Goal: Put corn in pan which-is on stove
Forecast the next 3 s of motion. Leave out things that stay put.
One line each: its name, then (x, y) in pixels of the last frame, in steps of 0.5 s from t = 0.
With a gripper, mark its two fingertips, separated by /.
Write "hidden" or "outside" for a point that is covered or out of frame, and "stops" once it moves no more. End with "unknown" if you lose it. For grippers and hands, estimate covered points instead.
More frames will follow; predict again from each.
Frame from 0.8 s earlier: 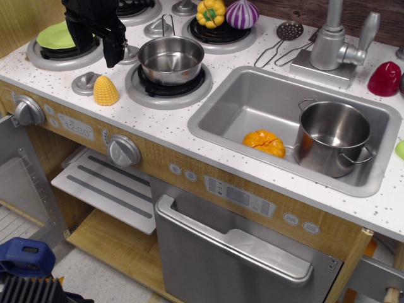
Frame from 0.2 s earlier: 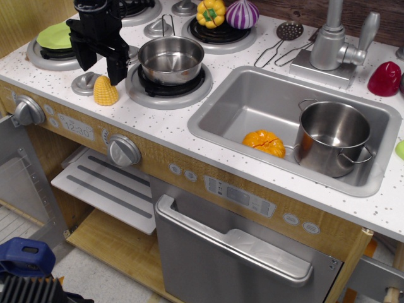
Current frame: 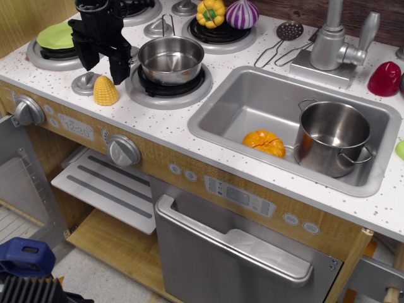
yellow toy corn: (105, 92) (105, 92) (108, 93) (98, 74) (117, 38) (141, 32) (158, 45)
black gripper: (89, 69)/(118, 84) (91, 81)/(119, 95) (97, 90)/(116, 100) (88, 70)/(107, 80) (106, 34)/(126, 46) (131, 29)/(151, 40) (148, 42)/(167, 52)

